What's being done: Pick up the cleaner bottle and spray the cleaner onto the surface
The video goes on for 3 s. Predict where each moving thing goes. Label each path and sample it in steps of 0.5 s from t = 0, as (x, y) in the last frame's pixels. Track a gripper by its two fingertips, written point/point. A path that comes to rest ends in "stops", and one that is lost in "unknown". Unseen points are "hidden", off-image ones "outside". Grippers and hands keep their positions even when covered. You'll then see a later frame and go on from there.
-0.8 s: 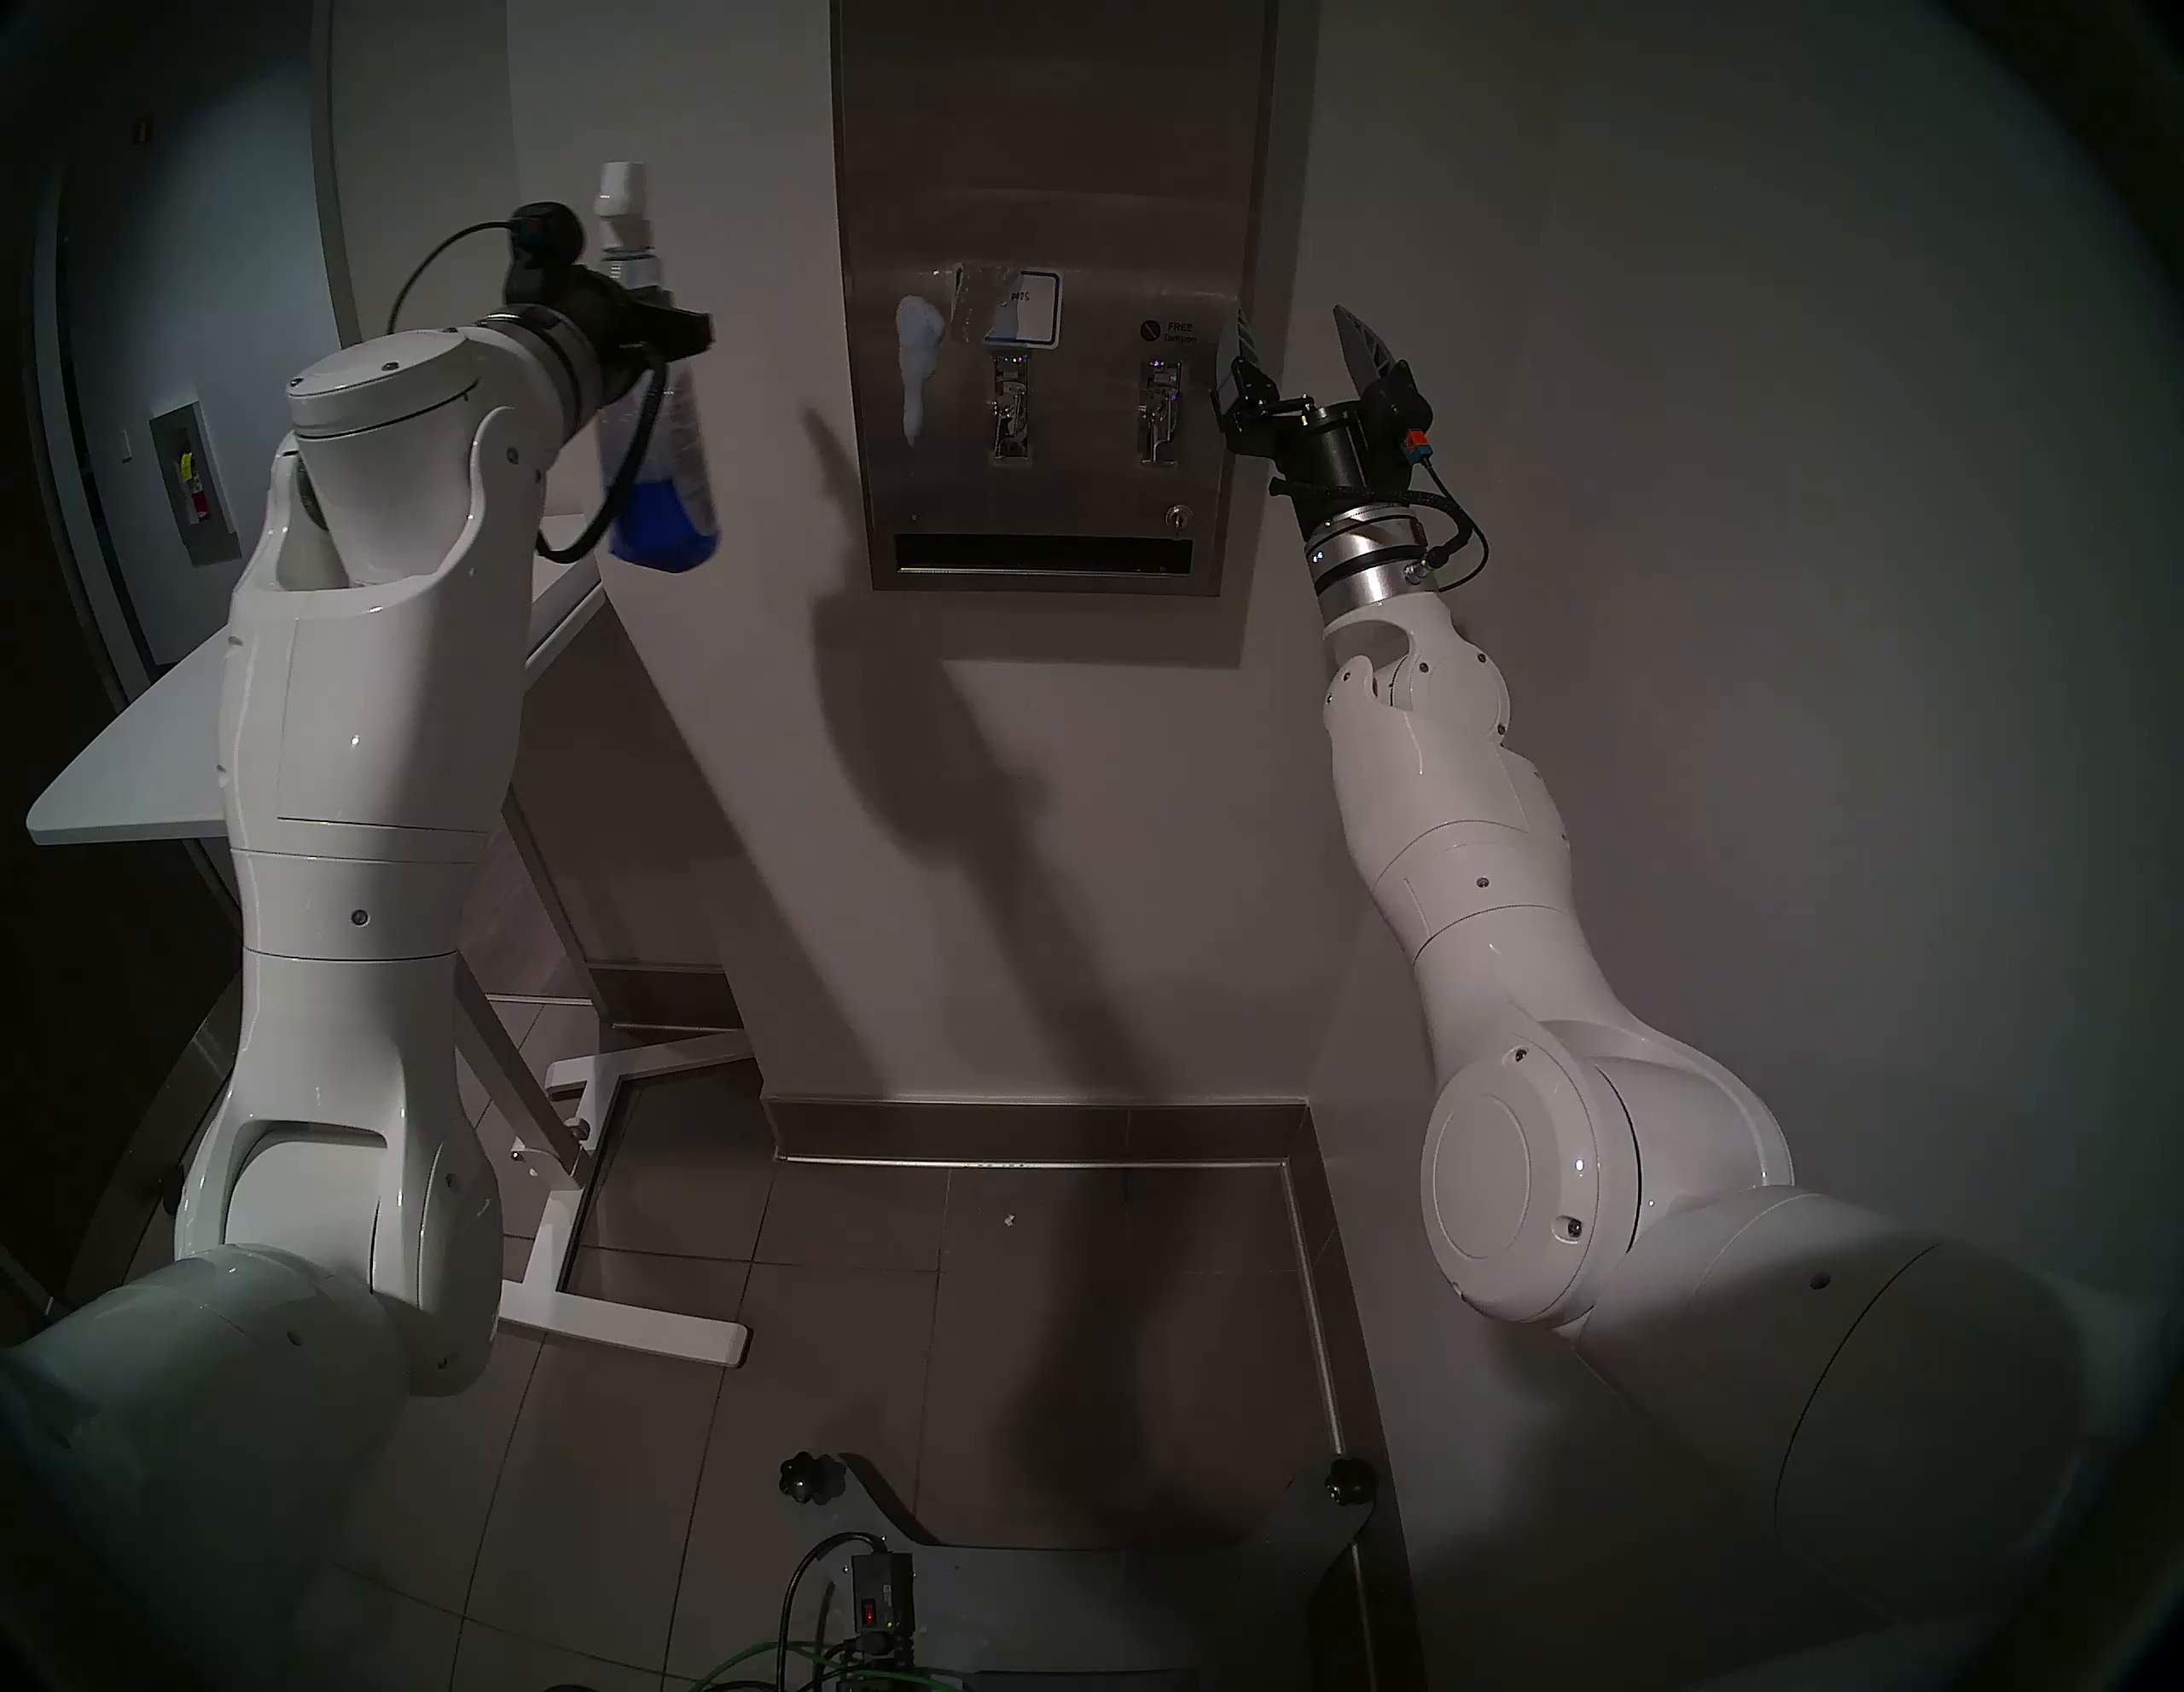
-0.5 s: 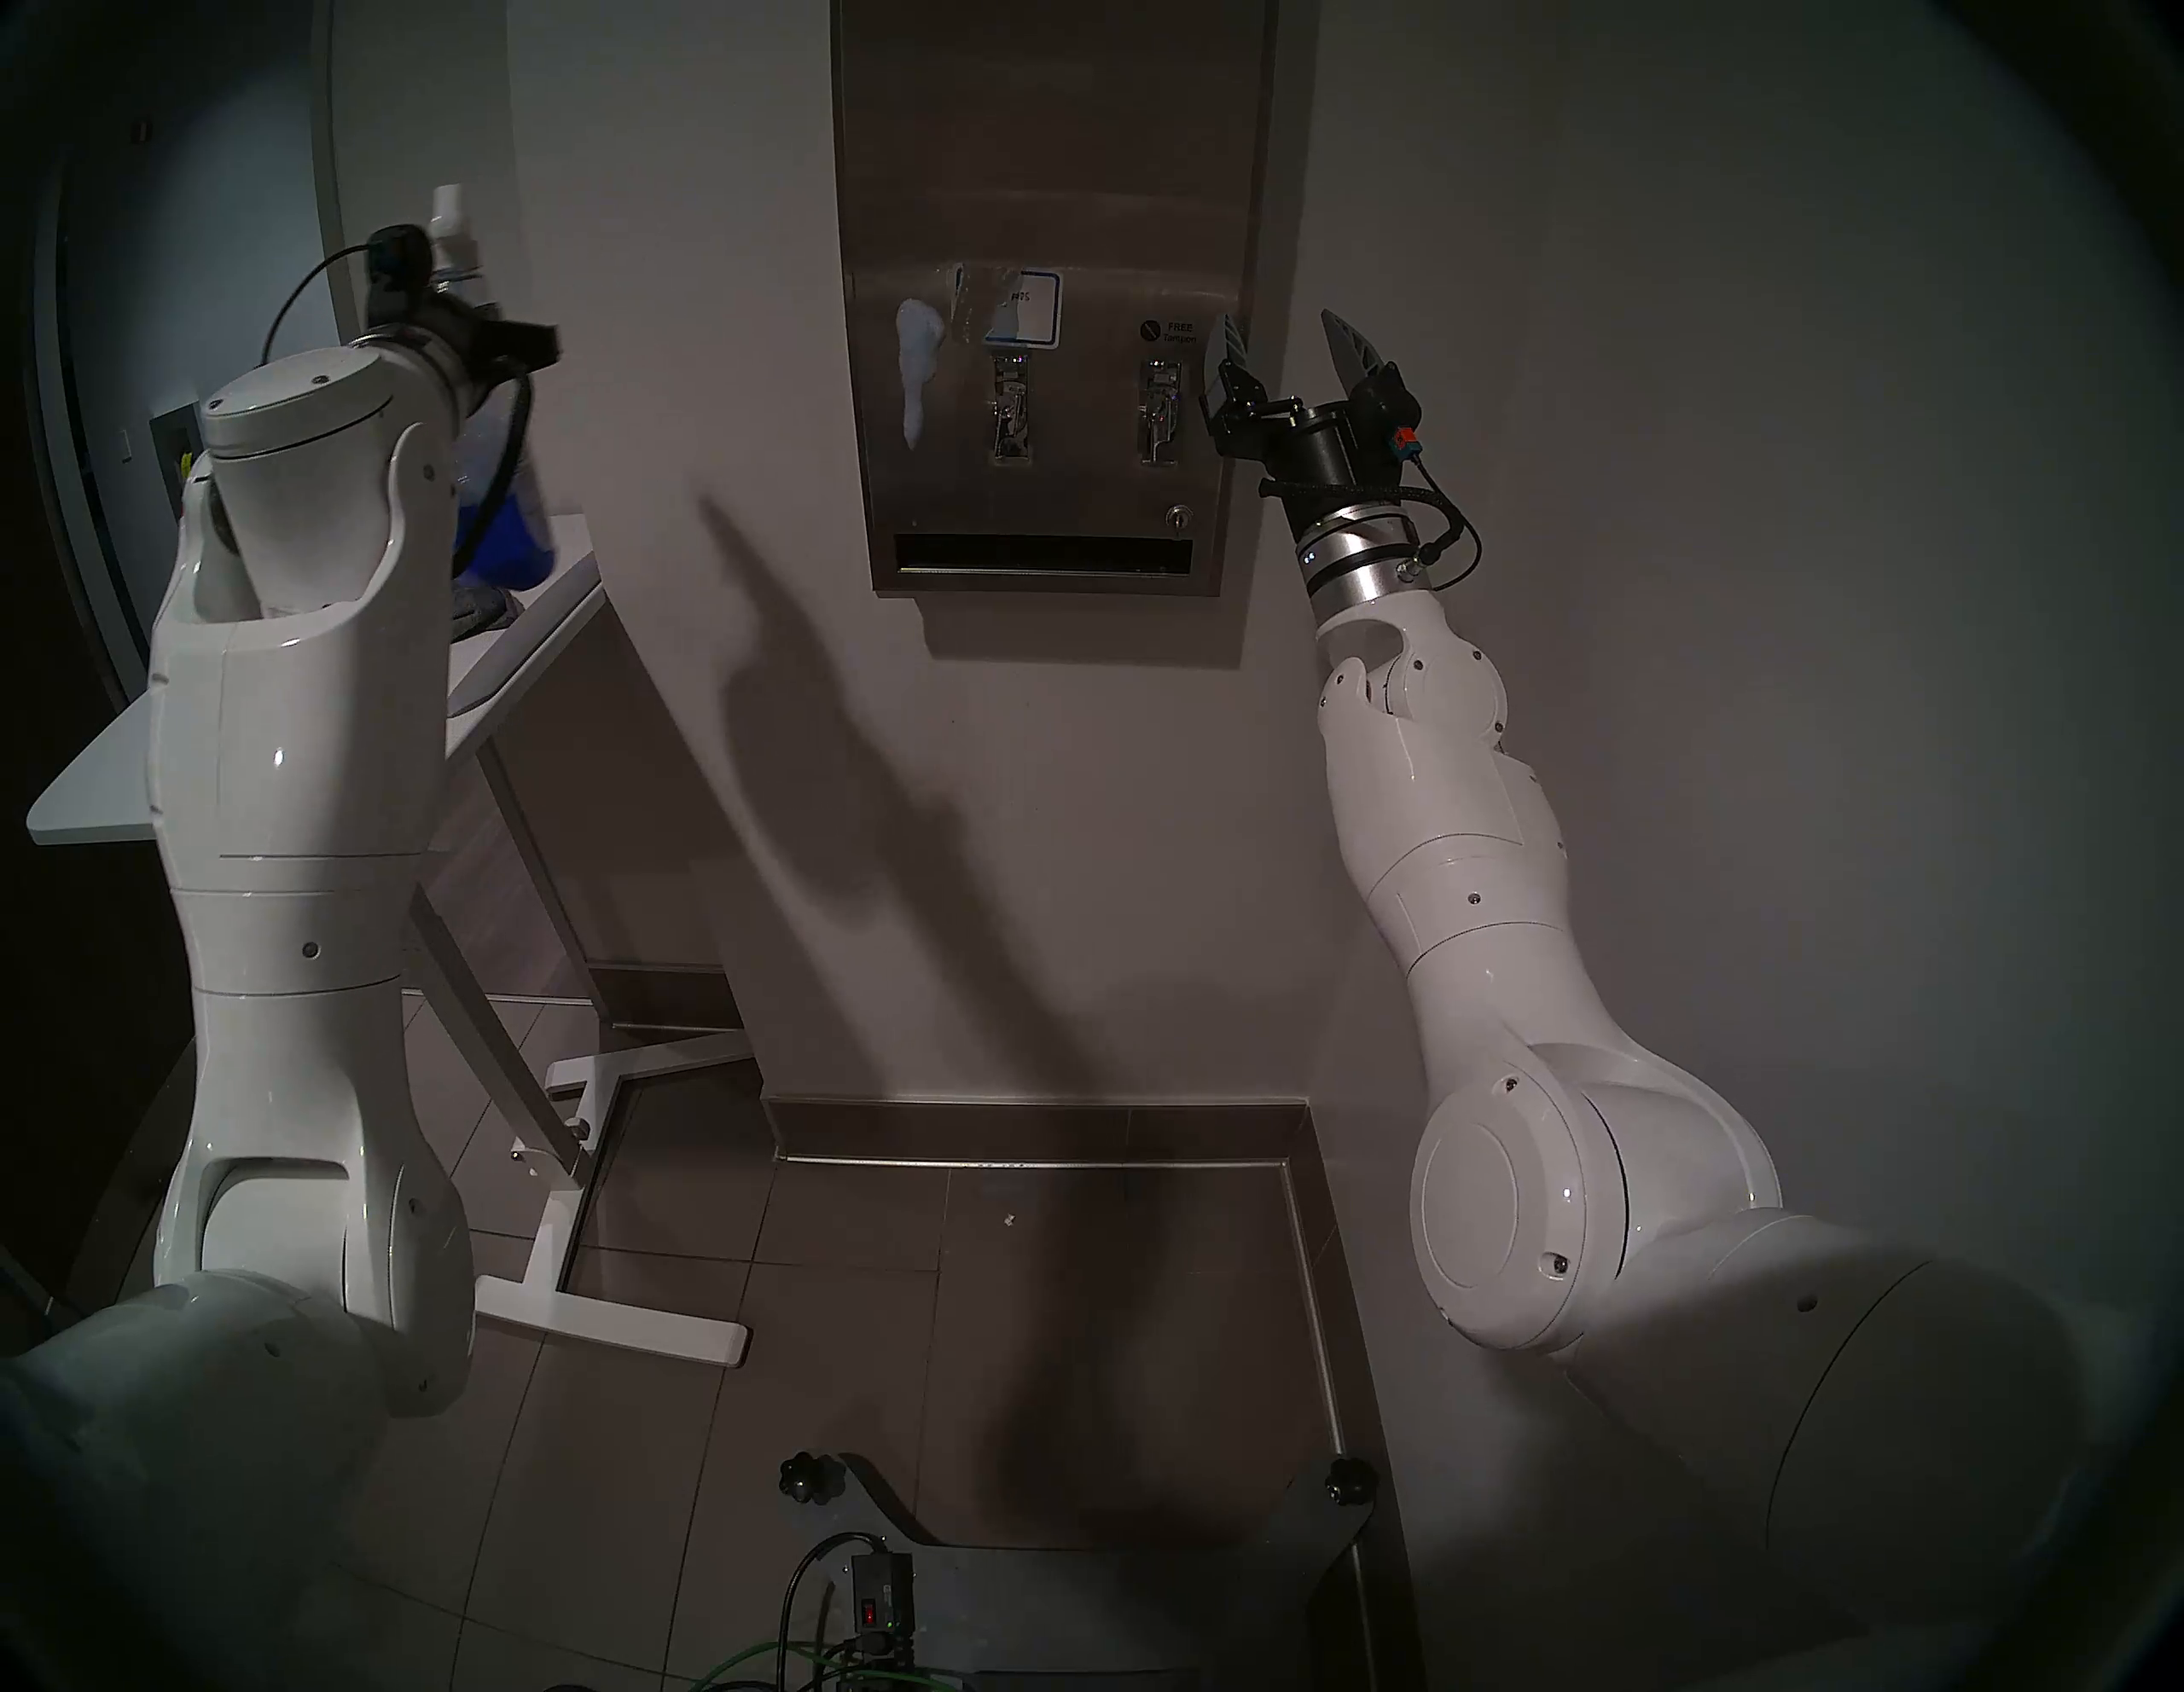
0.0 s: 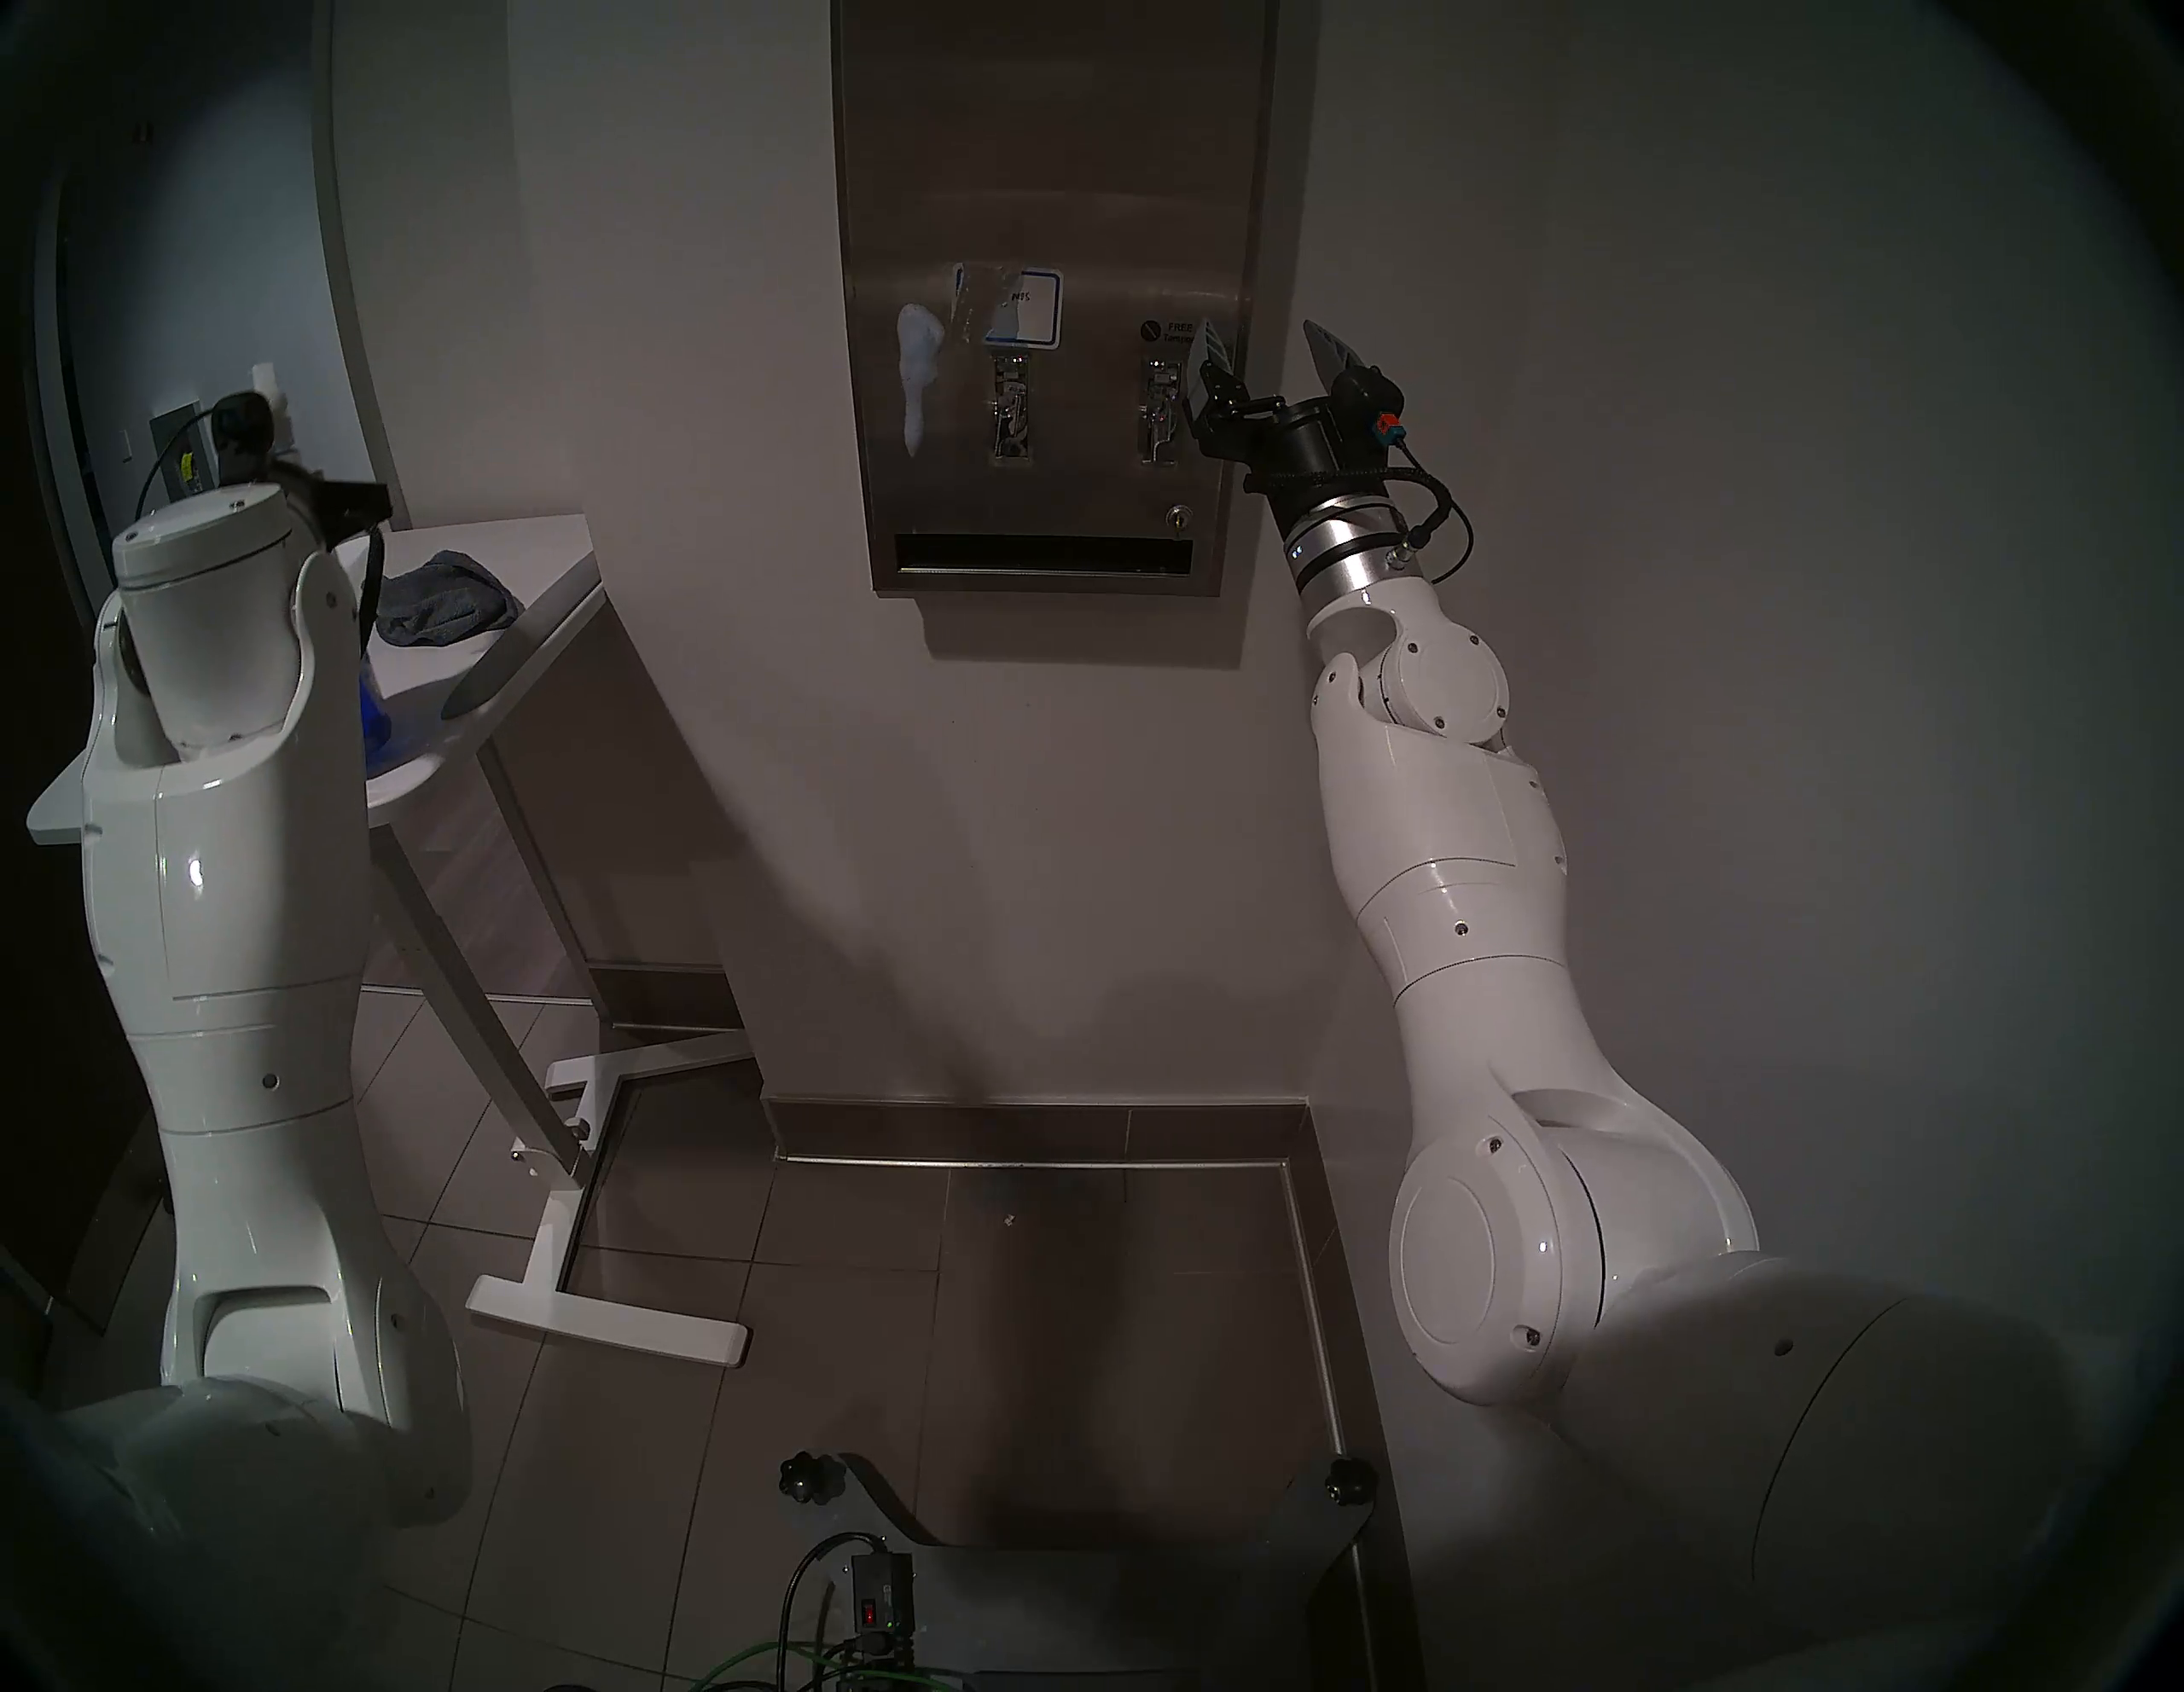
robot's left gripper: (246, 512)/(279, 502) (222, 537)/(252, 524) (231, 615)/(326, 589) (207, 494)/(306, 462) outside/(308, 252) (407, 242)/(528, 217) (525, 279)/(645, 262)
robot's right gripper: (1322, 362)/(1226, 359) (1310, 387)/(1212, 382) (1292, 419)/(1196, 413) (1290, 431)/(1194, 424) (1286, 432)/(1190, 425) (1293, 399)/(1191, 397) (1342, 399)/(1233, 402)

